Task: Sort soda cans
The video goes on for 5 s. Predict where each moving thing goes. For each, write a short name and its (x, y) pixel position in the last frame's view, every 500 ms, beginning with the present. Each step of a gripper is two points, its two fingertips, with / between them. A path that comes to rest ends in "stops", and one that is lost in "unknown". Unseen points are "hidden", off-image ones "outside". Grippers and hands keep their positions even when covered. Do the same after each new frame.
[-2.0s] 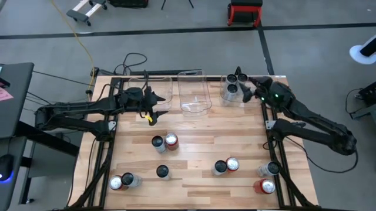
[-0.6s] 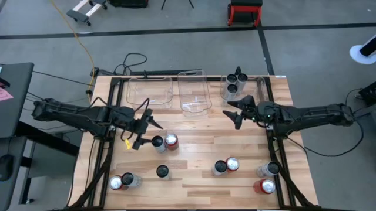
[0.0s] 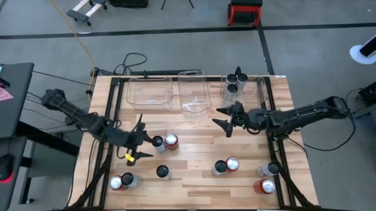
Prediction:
silver can with black top: (164, 173) (164, 173) (163, 173) (162, 174) (162, 173) (160, 173) (160, 173) (161, 172) (164, 169) (167, 165) (175, 157)
robot's left gripper: (156, 144)/(153, 156) (162, 163)/(159, 176) (164, 165)/(161, 180) (165, 165)/(162, 181) (160, 168)/(158, 184) (161, 165)/(159, 182) (159, 163)/(158, 179) (157, 164)/(156, 180) (161, 166)/(159, 181) (164, 161)/(163, 176) (177, 152)/(177, 164)
robot's right gripper: (212, 120)/(216, 110) (212, 125)/(215, 114) (212, 131)/(215, 119) (213, 133)/(215, 121) stops

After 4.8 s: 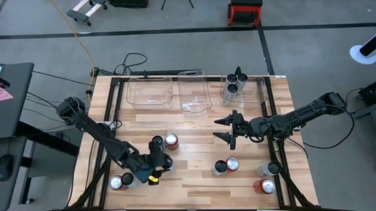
silver can with black top: (168, 164) (184, 147) (197, 137) (207, 135) (207, 136) (206, 136) (206, 137) (207, 136) (212, 130) (226, 116) (239, 102)
robot's left gripper: (170, 157)/(170, 169) (184, 139)/(185, 150) (198, 128)/(199, 138) (208, 127)/(209, 138) (209, 127)/(209, 140) (203, 121)/(203, 134) (196, 119)/(197, 133) (195, 119)/(197, 133) (194, 116)/(197, 129) (193, 113)/(196, 127) (179, 103)/(184, 116)
robot's right gripper: (213, 134)/(215, 122) (219, 127)/(223, 116) (221, 126)/(226, 114) (219, 133)/(223, 121) (216, 133)/(220, 121) (208, 139)/(210, 125) (204, 140)/(207, 125) (203, 142)/(205, 127) (207, 133)/(209, 124) (225, 114)/(230, 106) (245, 94)/(252, 89)

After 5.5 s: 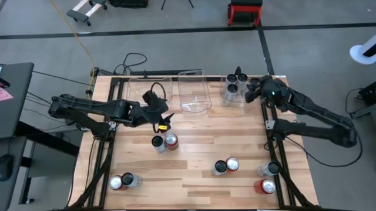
silver can with black top: (251, 89) (246, 91) (242, 92) stops
robot's left gripper: (167, 101)/(174, 113) (158, 100)/(166, 112) (157, 100)/(165, 112) (149, 102)/(157, 113) (150, 104)/(158, 116) (163, 113)/(167, 126) (157, 108)/(162, 121) (147, 114)/(153, 126) (145, 118)/(151, 129) stops
robot's right gripper: (246, 84)/(254, 81) (241, 86)/(249, 84) (237, 90)/(245, 86) (236, 89)/(247, 83) (243, 89)/(252, 81) (245, 117)/(244, 106) (235, 134)/(233, 123) (238, 162)/(236, 151) (232, 172)/(232, 158) (231, 173)/(232, 159) (231, 177)/(231, 162)

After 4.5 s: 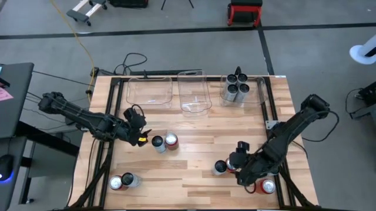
red soda can: (231, 165) (231, 165) (231, 165) (231, 164) (230, 162) (228, 160) (225, 157) (219, 142) (212, 121) (203, 98) (199, 90)
robot's right gripper: (231, 173)/(232, 159) (231, 177)/(231, 162) (233, 174)/(232, 158) (231, 172)/(231, 156) (230, 166)/(231, 153) (229, 165)/(230, 153) (228, 164)/(227, 151) (223, 151)/(224, 138) (209, 125)/(212, 113) (203, 102)/(208, 91) (199, 94)/(205, 85)

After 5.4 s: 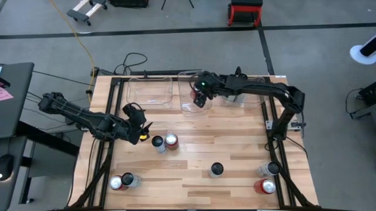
red soda can: (197, 91) (195, 84) (197, 84) (197, 83) (197, 83) (197, 83) (198, 85) stops
robot's right gripper: (195, 94)/(201, 85) (193, 86)/(199, 78) (195, 86)/(201, 79) (195, 85)/(202, 77) (194, 84)/(201, 77) (193, 87)/(200, 80) (195, 87)/(202, 80) (196, 88)/(202, 80) (196, 87)/(202, 79) (196, 87)/(205, 78) (192, 86)/(200, 76)

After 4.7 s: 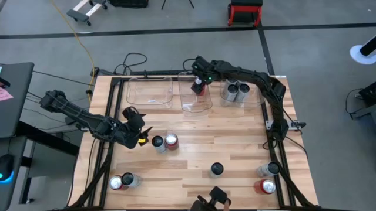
robot's right gripper: (195, 87)/(204, 78) (193, 85)/(202, 74) (193, 93)/(200, 80) (187, 144)/(182, 127) (173, 146)/(169, 130) (170, 147)/(167, 132) (170, 144)/(167, 129) (172, 136)/(171, 120) (171, 143)/(170, 128) (170, 146)/(170, 130) (173, 144)/(175, 131)

